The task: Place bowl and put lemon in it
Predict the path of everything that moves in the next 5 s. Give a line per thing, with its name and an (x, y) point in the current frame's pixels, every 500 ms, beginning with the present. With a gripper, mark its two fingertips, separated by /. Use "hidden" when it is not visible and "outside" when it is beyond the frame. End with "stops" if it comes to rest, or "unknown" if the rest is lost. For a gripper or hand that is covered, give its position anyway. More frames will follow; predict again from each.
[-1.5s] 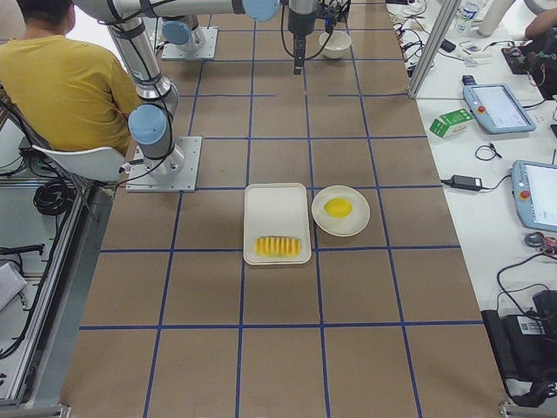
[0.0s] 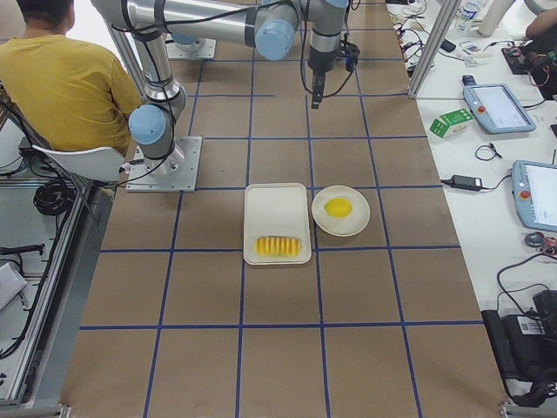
white bowl: (335, 44) (335, 45) (334, 45) (332, 48) (323, 60) hidden hidden hidden hidden (309, 84) (309, 84)
yellow lemon: (338, 207) (338, 207) (338, 207) (338, 207) (338, 207) (335, 188) (331, 157) (327, 127) (322, 97) (318, 66) (314, 74)
left gripper: (315, 109)/(315, 101) (325, 147)/(324, 138) (334, 186)/(333, 176) (341, 215)/(339, 203) (339, 216)/(338, 204) (336, 196)/(335, 185) (331, 164)/(331, 154) (326, 133)/(327, 123) (321, 103)/(322, 94) (315, 72)/(316, 64) (313, 79)/(313, 72)
right gripper: outside outside outside (331, 43)/(331, 40) (320, 55)/(321, 51) (315, 64)/(315, 60) (312, 71)/(312, 67) (309, 77)/(309, 73) outside outside outside

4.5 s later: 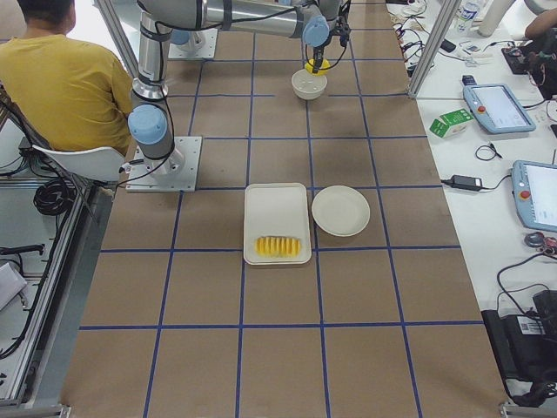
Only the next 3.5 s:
yellow lemon: (318, 66) (314, 74) (312, 79) (309, 82) stops
left gripper: (315, 72)/(316, 64) (313, 79)/(313, 72) (310, 84)/(311, 77) (309, 86)/(309, 79) (308, 89)/(308, 81) (310, 86)/(310, 78) (313, 81)/(313, 72) (309, 85)/(309, 77)

